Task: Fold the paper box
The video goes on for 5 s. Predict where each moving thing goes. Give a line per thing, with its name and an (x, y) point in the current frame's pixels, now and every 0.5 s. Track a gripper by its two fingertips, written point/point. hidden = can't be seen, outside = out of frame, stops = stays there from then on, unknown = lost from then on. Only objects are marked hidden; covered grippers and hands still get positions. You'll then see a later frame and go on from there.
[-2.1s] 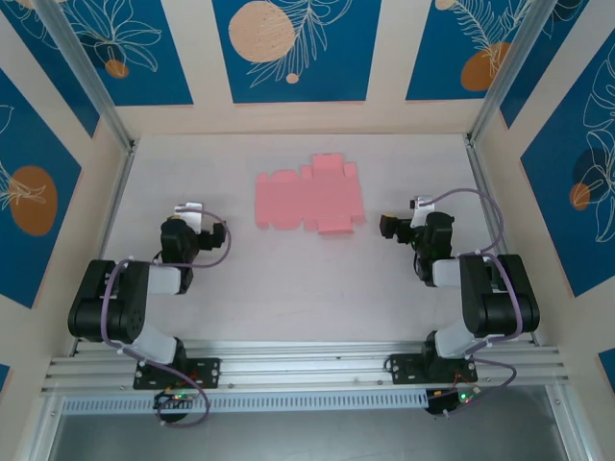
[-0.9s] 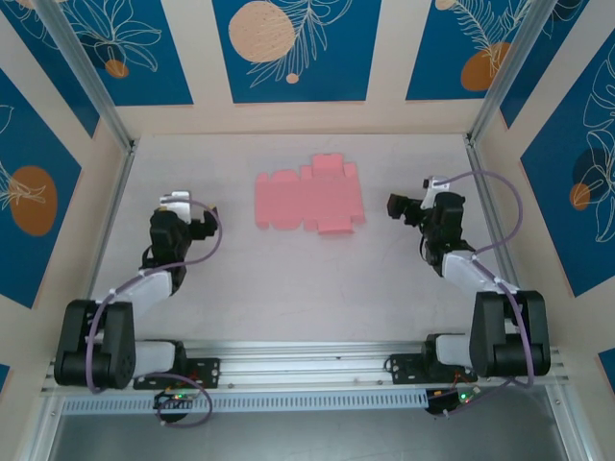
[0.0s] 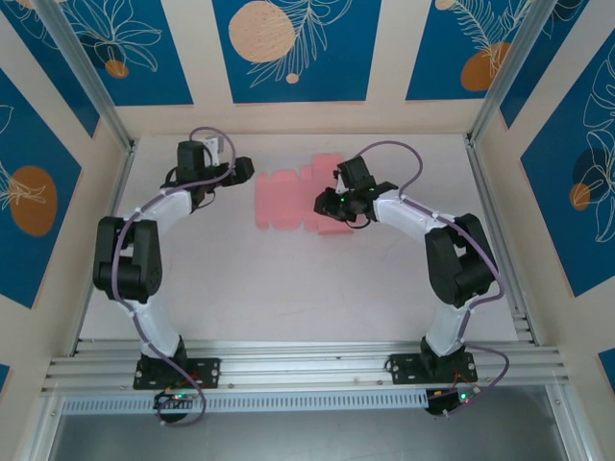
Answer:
pink paper box: (310, 196) (311, 196) (312, 196) (313, 196) (320, 196) (318, 202) (316, 209) (313, 215) (303, 223) (298, 220) (299, 219)
robot's left gripper: (226, 170)/(251, 165) (266, 147)/(288, 155) (273, 168)/(292, 176) (276, 177)/(296, 183) (285, 185)/(294, 187) (289, 193)/(289, 193) (280, 190)/(280, 190) (270, 216)/(270, 216) (257, 233)/(257, 233) stops
robot's right gripper: (318, 207)/(325, 210) (321, 225)/(327, 227) (331, 227)/(336, 230) (342, 223)/(348, 226) (350, 221)/(356, 224) (358, 216)/(365, 219) (359, 202)/(374, 208) (368, 188)/(383, 197) (360, 205)/(376, 213) (347, 192)/(364, 200) (332, 183)/(348, 190)

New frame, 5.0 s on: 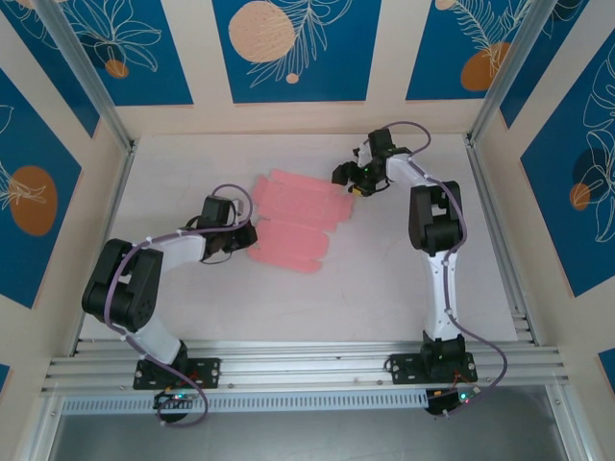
pink paper box: (299, 219) (296, 219) (292, 221) (288, 213) (284, 203) (282, 206) (284, 208) (289, 212) (293, 216) (302, 231) (310, 225)
robot's left gripper: (256, 236)/(256, 236) (257, 238)/(257, 238) (250, 241)/(264, 235) (220, 196)/(250, 191) (229, 136)/(258, 154) (262, 140)/(272, 161) (264, 159)/(269, 175) (266, 167)/(266, 167) (277, 176)/(277, 176) (293, 194)/(293, 194) (303, 188)/(303, 188)
robot's right gripper: (333, 183)/(348, 190) (325, 181)/(336, 187) (324, 184)/(325, 184) (313, 159)/(313, 159) (304, 156)/(304, 155) (301, 157)/(302, 156) (301, 159)/(301, 158) (302, 159)/(302, 158) (308, 163)/(317, 158) (340, 162)/(350, 165) (341, 177)/(354, 181)

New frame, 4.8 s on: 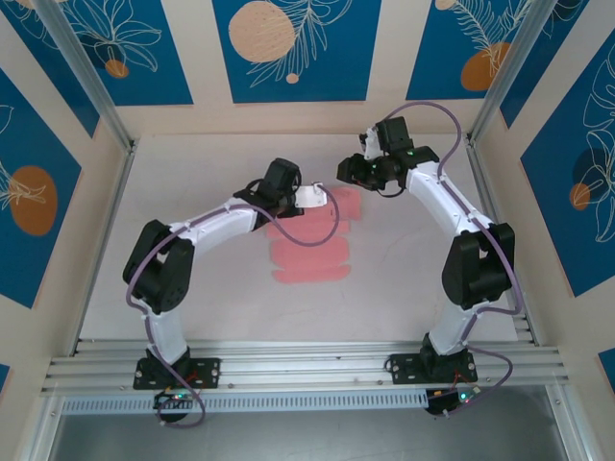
pink paper box: (308, 231) (313, 216) stops
robot's right gripper: (339, 175)/(351, 179) (338, 174)/(354, 180) (333, 178)/(348, 184) (325, 183)/(332, 186) (338, 185)/(352, 192) (356, 207)/(366, 213) (349, 213)/(358, 218) (343, 204)/(350, 209) (331, 203)/(335, 205) (343, 199)/(348, 202) (376, 171)/(382, 175)

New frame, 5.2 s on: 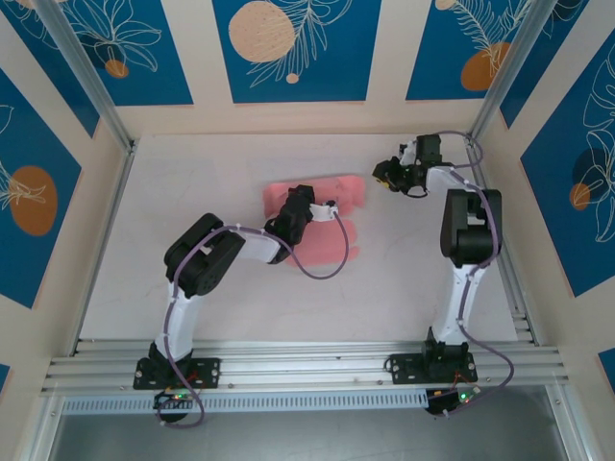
robot's right gripper: (372, 174)/(377, 178) (350, 187)/(355, 191) (347, 188)/(352, 192) (342, 196)/(348, 201) (341, 194)/(348, 199) (338, 193)/(345, 196) (333, 196)/(341, 199) (328, 195)/(338, 197) (332, 195)/(339, 195) (334, 197)/(344, 198) (336, 201)/(340, 201)

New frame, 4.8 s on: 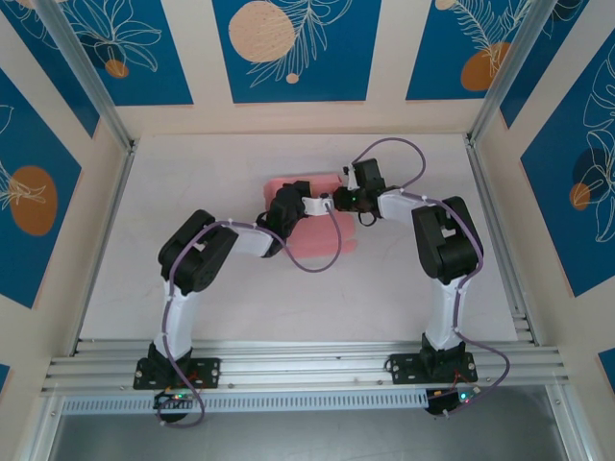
pink paper box: (311, 214) (310, 217) (304, 225) (300, 231) (301, 228) (299, 229) (298, 228) stops
robot's left gripper: (309, 183)/(309, 184) (288, 160)/(306, 187) (209, 170)/(246, 171) (221, 192)/(251, 187) (224, 195)/(253, 191) (237, 201)/(265, 196) (253, 198)/(280, 195) (230, 212)/(260, 205) (249, 222)/(274, 216) (266, 212)/(286, 208) (277, 210)/(294, 207)
robot's right gripper: (336, 199)/(341, 199) (339, 203)/(341, 203) (334, 203)/(337, 203) (331, 215)/(333, 215) (331, 212)/(333, 212) (330, 213)/(332, 213) (329, 214)/(331, 214) (329, 212)/(331, 212) (328, 213)/(330, 213) stops

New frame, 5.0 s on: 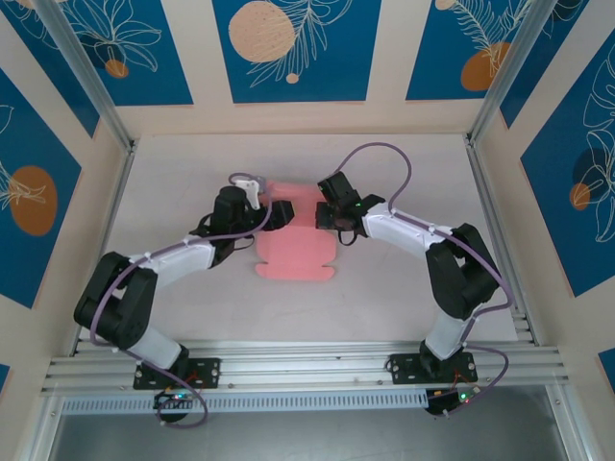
pink paper box: (294, 229) (293, 229) (290, 231) (291, 233) (293, 235) (294, 236) (293, 236) (290, 237) (283, 237) (275, 235) (270, 233)
robot's left gripper: (277, 209)/(294, 207) (235, 195)/(260, 198) (201, 200)/(217, 196) (233, 196)/(240, 194) (254, 205)/(260, 204) (261, 215)/(266, 214) (263, 219)/(270, 218) (262, 211)/(270, 211) (260, 212)/(265, 213) (254, 206)/(256, 206) (245, 204)/(245, 204)
robot's right gripper: (325, 216)/(327, 216) (325, 215)/(327, 215) (322, 216)/(324, 216) (321, 215)/(323, 215) (320, 216)/(322, 216) (321, 217)/(323, 217) (321, 218)/(323, 218) (316, 219)/(318, 219) (313, 222)/(315, 222) (308, 220)/(310, 220) (298, 219)/(300, 219)

